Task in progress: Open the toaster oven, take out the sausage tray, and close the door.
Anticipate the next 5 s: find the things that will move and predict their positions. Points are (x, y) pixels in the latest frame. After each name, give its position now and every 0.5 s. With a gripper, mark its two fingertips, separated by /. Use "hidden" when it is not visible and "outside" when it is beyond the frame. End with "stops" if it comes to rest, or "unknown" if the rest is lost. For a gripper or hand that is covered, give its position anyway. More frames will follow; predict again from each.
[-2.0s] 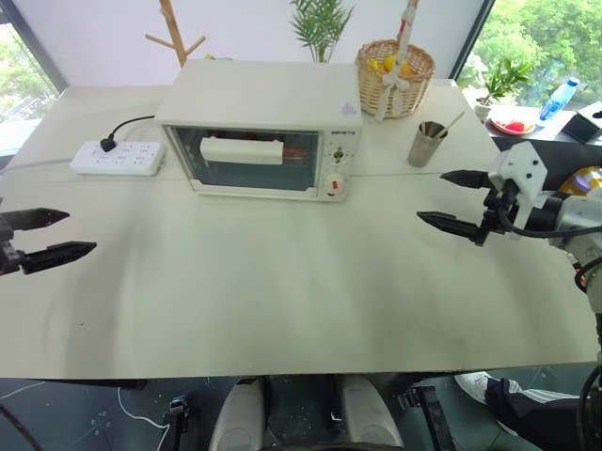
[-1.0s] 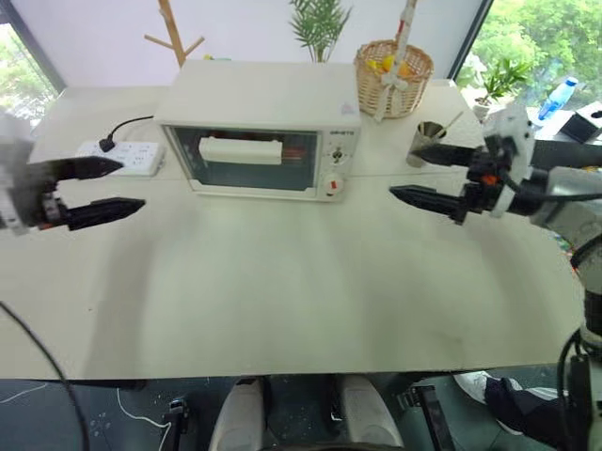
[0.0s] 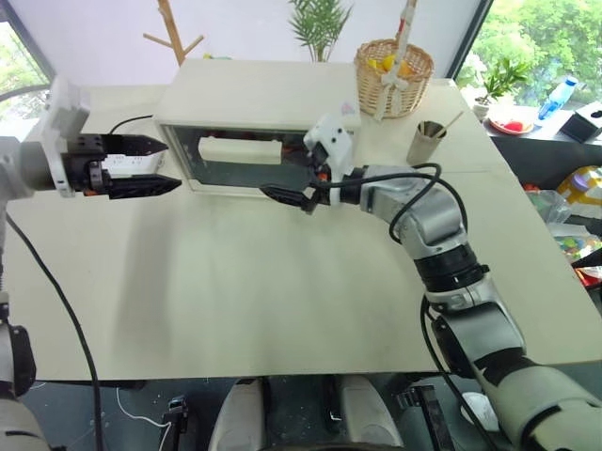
glass toaster oven door: (246, 159) (241, 169) (240, 179) (241, 184) (245, 192) (247, 219) (246, 225) (246, 225) (245, 226) stops
left gripper: (169, 147)/(182, 182) (173, 140)/(186, 171) (201, 162)/(206, 168) (207, 169)/(211, 175) (209, 173)/(210, 179) (222, 219)/(219, 223) (227, 220)/(224, 224) (175, 189)/(172, 193) (175, 201)/(172, 205) (179, 200)/(177, 203) (186, 198)/(183, 202)
right gripper: (281, 155)/(259, 188) (266, 173)/(246, 212) (264, 195)/(245, 234) (266, 200)/(247, 241) (329, 231)/(309, 269) (360, 207)/(339, 248) (338, 180)/(316, 223) (288, 159)/(266, 199) (267, 157)/(260, 186) (266, 155)/(260, 175) (269, 158)/(266, 166)

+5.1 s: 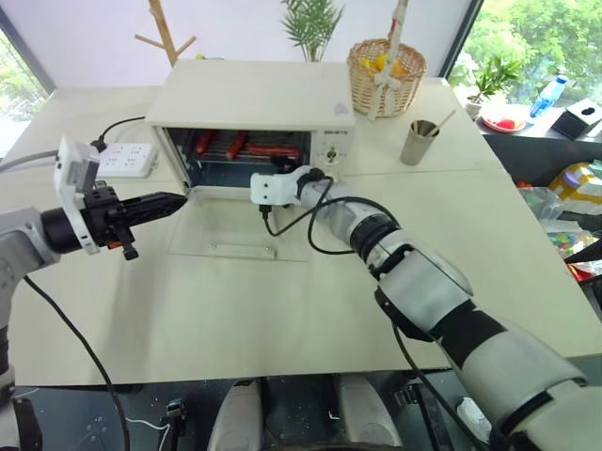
metal baking tray: (245, 149) (245, 149) (240, 150) (235, 151) (234, 153) (233, 154) (232, 154) (235, 161) (239, 170) (244, 178) (250, 193)
red sausage: (205, 140) (205, 140) (199, 141) (193, 144) (191, 146) (189, 147) (187, 148) (190, 156) (194, 165) (196, 173) (197, 200)
red sausage: (237, 144) (239, 144) (233, 145) (228, 148) (226, 150) (225, 151) (224, 152) (226, 161) (228, 173) (233, 180) (239, 195)
red sausage: (273, 150) (273, 150) (267, 150) (262, 153) (262, 155) (261, 157) (260, 159) (262, 169) (266, 182) (272, 189) (283, 203)
left gripper: (187, 198)/(184, 202) (190, 190)/(186, 194) (199, 151)/(195, 158) (197, 151)/(192, 158) (196, 145)/(191, 152) (198, 138)/(192, 145) (200, 131)/(193, 137) (206, 129)/(199, 135) (214, 127)/(207, 133) (217, 127)/(211, 132) (212, 128)/(206, 133)
right gripper: (270, 159)/(267, 164) (269, 159)/(267, 163) (263, 159)/(262, 163) (259, 163)/(257, 166) (258, 165)/(256, 169) (257, 168)/(256, 171) (256, 170)/(255, 174) (257, 181)/(256, 184) (258, 194)/(258, 197) (265, 201)/(267, 205) (278, 216)/(281, 221)

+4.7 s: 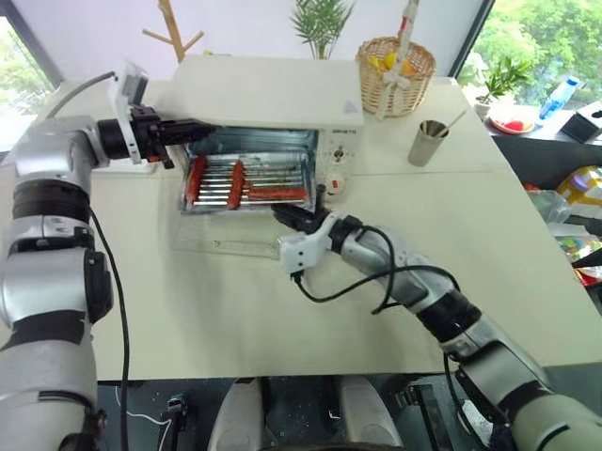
metal baking tray: (246, 182) (253, 200) (267, 222) (264, 238) (264, 237) (264, 236) (262, 236) (261, 238) (262, 237) stops
red sausage: (196, 179) (198, 213) (213, 240) (209, 259) (205, 260) (206, 255) (202, 253) (198, 253) (198, 256) (207, 237) (212, 239)
red sausage: (236, 185) (242, 202) (254, 225) (252, 241) (250, 241) (250, 240) (249, 240) (247, 242) (247, 241) (249, 241) (252, 238)
red sausage: (277, 194) (286, 209) (300, 225) (301, 238) stops
left gripper: (219, 127)/(213, 132) (207, 129)/(202, 133) (160, 173)/(155, 177) (190, 214)/(182, 228) (215, 214)/(204, 230) (225, 213)/(214, 229) (223, 210)/(211, 226) (212, 198)/(204, 221) (228, 217)/(220, 228) (200, 185)/(198, 212) (210, 198)/(203, 216)
right gripper: (271, 206)/(273, 210) (283, 223)/(286, 228) (298, 240)/(302, 245) (300, 252)/(305, 258) stops

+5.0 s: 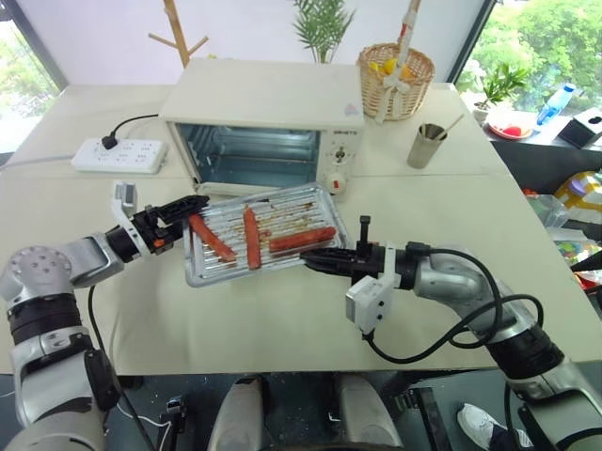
glass toaster oven door: (249, 225) (249, 225) (249, 225) (249, 225) (249, 225) (249, 225) (249, 225) (249, 225) (251, 225) (251, 225) (247, 207)
metal baking tray: (265, 235) (255, 248) (258, 238) (260, 231) (262, 228) (264, 229) (254, 230) (189, 233) (111, 240) (73, 231) (78, 216)
red sausage: (212, 239) (210, 263) (214, 252) (219, 247) (227, 251) (231, 255) (227, 255) (176, 261) (113, 273) (83, 269) (89, 254)
red sausage: (252, 238) (248, 249) (249, 240) (251, 233) (253, 231) (256, 234) (248, 234) (191, 234) (117, 243) (77, 237) (82, 222)
red sausage: (302, 239) (298, 241) (299, 235) (299, 229) (300, 227) (304, 230) (294, 226) (231, 218) (155, 215) (115, 203) (120, 188)
left gripper: (210, 198)/(203, 216) (230, 213)/(220, 228) (215, 208)/(207, 227) (211, 208)/(206, 226) (226, 215)/(221, 223) (225, 217)/(220, 224) (217, 220)/(213, 226) (154, 233)/(152, 239) (75, 254)/(76, 262) (33, 255)/(36, 262) (38, 238)/(41, 246)
right gripper: (299, 255)/(304, 261) (301, 255)/(306, 262) (300, 249)/(305, 256) (300, 244)/(305, 251) (301, 242)/(306, 249) (304, 241)/(308, 251) (307, 231)/(310, 257) (315, 227)/(317, 263) (334, 233)/(336, 253) (333, 239)/(336, 243) (318, 219)/(318, 225)

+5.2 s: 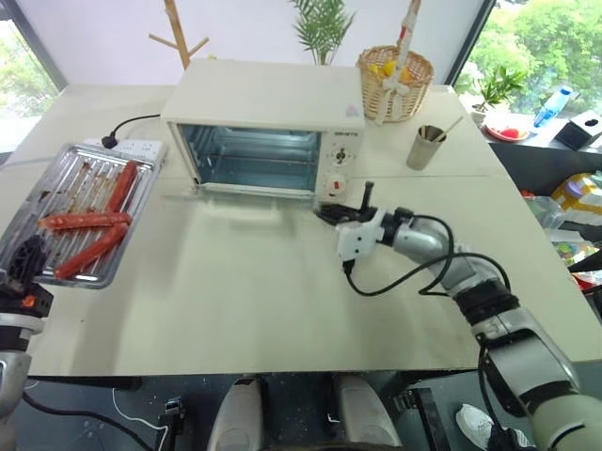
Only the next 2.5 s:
glass toaster oven door: (245, 195) (256, 158) (254, 158) (253, 158) stops
metal baking tray: (80, 214) (112, 229) (183, 245) (255, 260) stops
red sausage: (92, 252) (122, 263) (178, 276) (233, 289) stops
red sausage: (85, 221) (123, 232) (185, 250) (246, 268) stops
red sausage: (122, 187) (159, 206) (227, 241) (294, 277) stops
left gripper: (40, 236)/(43, 243) (80, 244)/(80, 252) (158, 242)/(156, 248) (235, 240)/(231, 243) (185, 244)/(181, 247) (126, 234)/(147, 247)
right gripper: (317, 206)/(315, 212) (309, 173)/(309, 179) (336, 200)/(336, 206) (364, 227)/(362, 233) (364, 227)/(360, 236) (367, 219)/(356, 245)

